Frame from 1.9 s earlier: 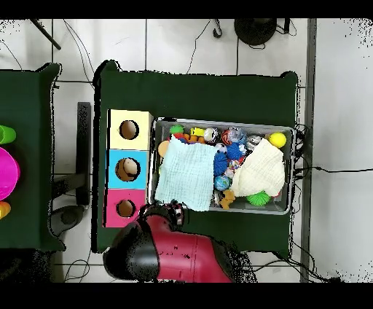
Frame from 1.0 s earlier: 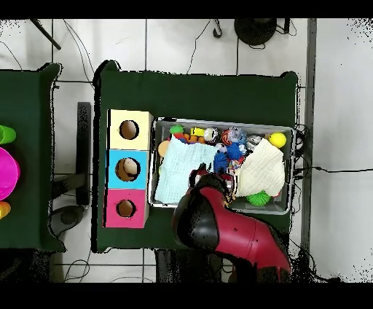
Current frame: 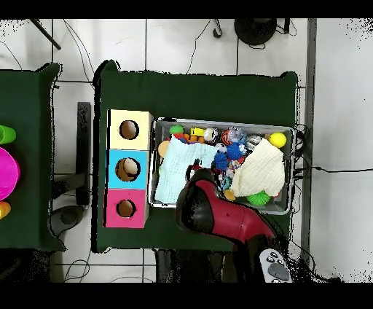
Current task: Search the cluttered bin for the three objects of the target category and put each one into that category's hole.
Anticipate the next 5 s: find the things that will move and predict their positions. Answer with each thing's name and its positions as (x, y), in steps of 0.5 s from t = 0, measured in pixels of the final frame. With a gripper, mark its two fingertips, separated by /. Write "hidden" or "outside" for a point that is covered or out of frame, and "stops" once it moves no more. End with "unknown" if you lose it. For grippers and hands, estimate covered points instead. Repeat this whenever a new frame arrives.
gripper: (203, 160)/(214, 161) (206, 159)/(218, 160) (222, 159)/(233, 160) (238, 163)/(249, 165) (237, 165)/(247, 167) (234, 164)/(245, 166) (228, 162)/(239, 164) (222, 161)/(233, 162) (222, 161)/(233, 162) (224, 161)/(231, 162) (228, 162)/(228, 162)

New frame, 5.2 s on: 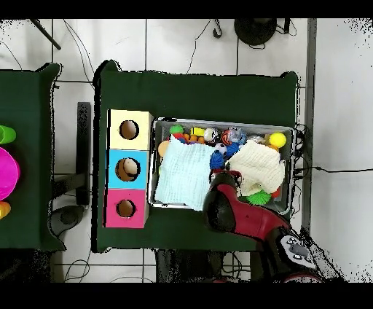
cream cloth: (256, 167) (253, 166) (236, 160) (208, 155) (204, 150) (200, 150) (196, 150) (218, 150) (236, 149) (250, 149) (255, 149)
gripper: (228, 162)/(228, 162) (229, 156)/(229, 156) (215, 158)/(215, 158) (214, 151)/(214, 151) (219, 143)/(219, 143) (209, 144)/(209, 144) (218, 145)/(218, 145) (239, 145)/(239, 145) (263, 145)/(263, 145) (278, 143)/(278, 143) (273, 142)/(273, 142)

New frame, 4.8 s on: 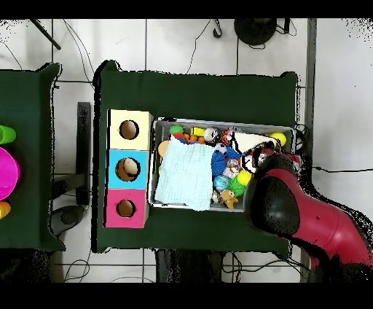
cream cloth: (255, 150) (255, 149) (253, 148) (253, 139) (253, 136) (251, 137) (252, 136) (251, 143) (253, 144) (255, 144) (256, 146)
small orange basketball: hidden hidden hidden hidden hidden hidden (271, 154) (278, 163) (280, 167) stops
gripper: (277, 142)/(277, 142) (272, 142)/(272, 142) (269, 138)/(269, 138) (270, 132)/(270, 132) (271, 128)/(271, 128) (267, 128)/(267, 128) (256, 135)/(256, 135) (248, 143)/(250, 144) (247, 142)/(257, 143) (252, 144)/(263, 144) (260, 151)/(271, 151)

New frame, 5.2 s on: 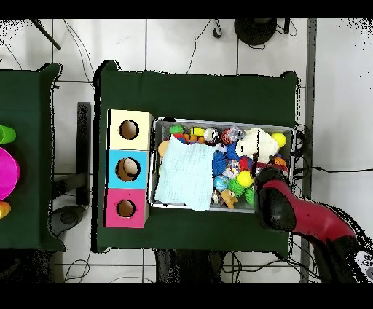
multicolored robot figure: (232, 170) (232, 170) (232, 170) (232, 170) (232, 170) (232, 170) (232, 169) (231, 168) (231, 166) (232, 162) (232, 154)
gripper: (258, 155)/(270, 156) (245, 165)/(255, 165) (235, 171)/(246, 172) (236, 175)/(246, 176) (232, 172)/(242, 173) (230, 169)/(240, 170) (227, 169)/(237, 170) (226, 167)/(234, 168) (230, 165)/(230, 165) (232, 161)/(232, 161) (234, 152)/(234, 152)

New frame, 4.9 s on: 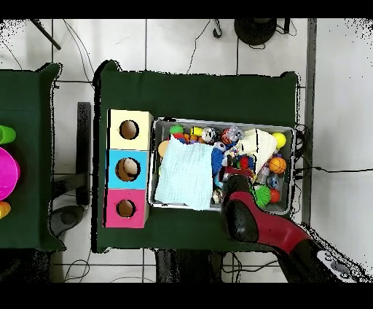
multicolored robot figure: (233, 156) (230, 149) (214, 141) (186, 142) (167, 146) (149, 152) (138, 153) (131, 146) (132, 141) (133, 133) (134, 122)
blue spiky ball: (217, 160) (217, 157) (215, 153) (208, 143) (197, 134) (184, 131) stops
gripper: (234, 154)/(234, 154) (231, 148)/(231, 148) (213, 144)/(213, 144) (184, 144)/(184, 144) (165, 149)/(165, 149) (149, 153)/(149, 153) (135, 151)/(135, 151) (131, 146)/(131, 146) (134, 142)/(134, 142) (136, 133)/(136, 133) (136, 120)/(136, 120)

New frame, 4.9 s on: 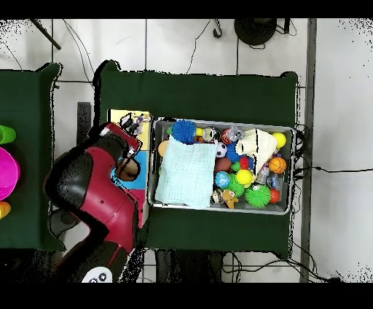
multicolored robot figure: (133, 123) (135, 117) (136, 118) (136, 123) (134, 126) (133, 126) (130, 126) (123, 125) (122, 123) stops
gripper: (136, 124)/(136, 124) (137, 115)/(137, 115) (139, 116)/(139, 116) (137, 122)/(137, 122) (137, 125)/(137, 125) (137, 127)/(137, 127) (132, 126)/(132, 126) (121, 124)/(121, 124) (120, 120)/(120, 120) (119, 117)/(119, 117) (118, 120)/(118, 120)

